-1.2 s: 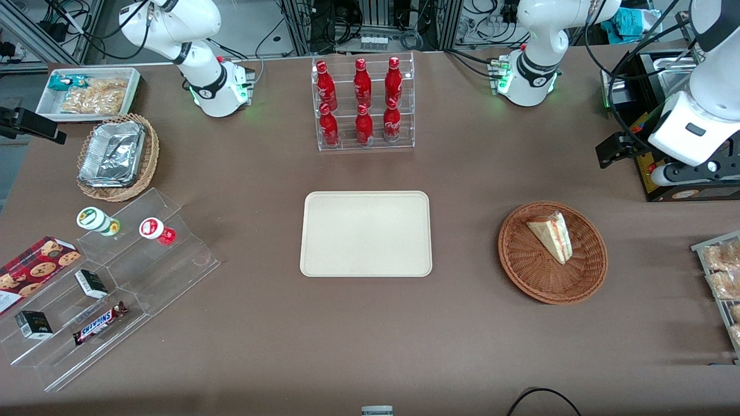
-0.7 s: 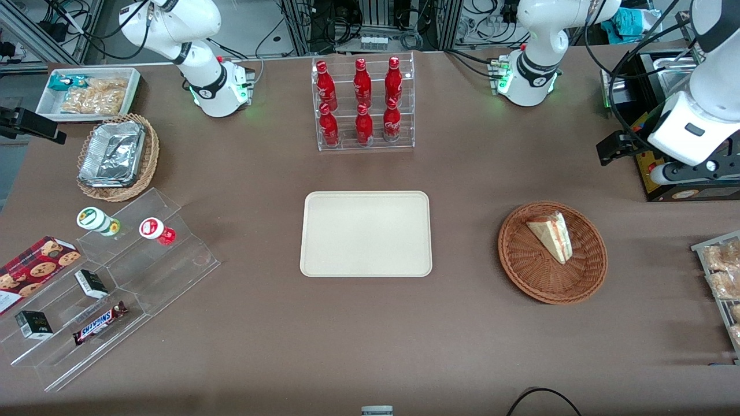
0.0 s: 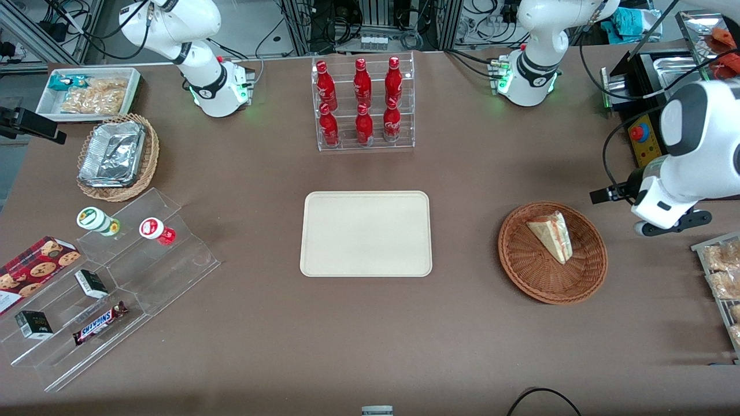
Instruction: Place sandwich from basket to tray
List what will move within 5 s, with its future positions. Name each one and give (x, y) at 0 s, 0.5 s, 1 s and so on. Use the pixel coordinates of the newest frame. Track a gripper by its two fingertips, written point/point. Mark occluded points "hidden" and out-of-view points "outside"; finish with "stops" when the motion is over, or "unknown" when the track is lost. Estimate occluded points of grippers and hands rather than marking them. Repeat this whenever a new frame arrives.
wedge sandwich: (553, 236) (553, 236) (553, 236) (553, 236) (553, 236) (553, 236) (521, 228) (451, 222) (398, 215) (362, 210) (359, 213)
gripper: (594, 198)/(632, 189) (577, 214)/(607, 201) (571, 223)/(601, 210) (551, 235)/(579, 223) (543, 233)/(568, 222) (549, 232)/(557, 228) (527, 219)/(533, 217) (445, 204)/(451, 203) (382, 207)/(388, 207) (357, 198)/(364, 197) (353, 202)/(364, 202)

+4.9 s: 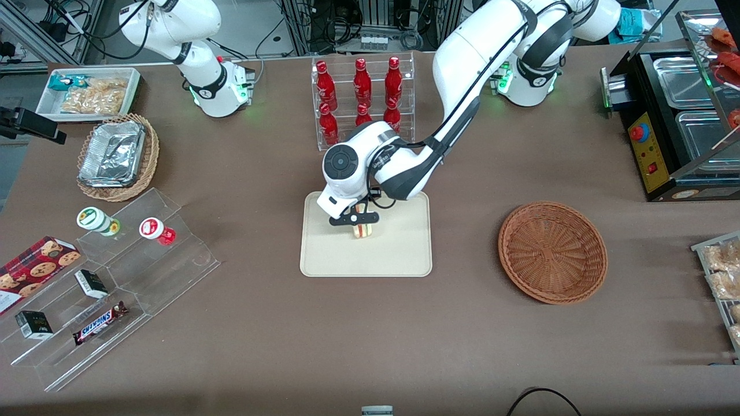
gripper: (354, 202)/(363, 202) (352, 203)/(365, 202) (349, 207)/(370, 204) (375, 224)/(409, 215) (451, 230)/(488, 219) (568, 204)/(611, 195) (620, 157)/(667, 149) (624, 147)/(672, 139) (618, 137)/(667, 127) (619, 138)/(669, 129) unknown

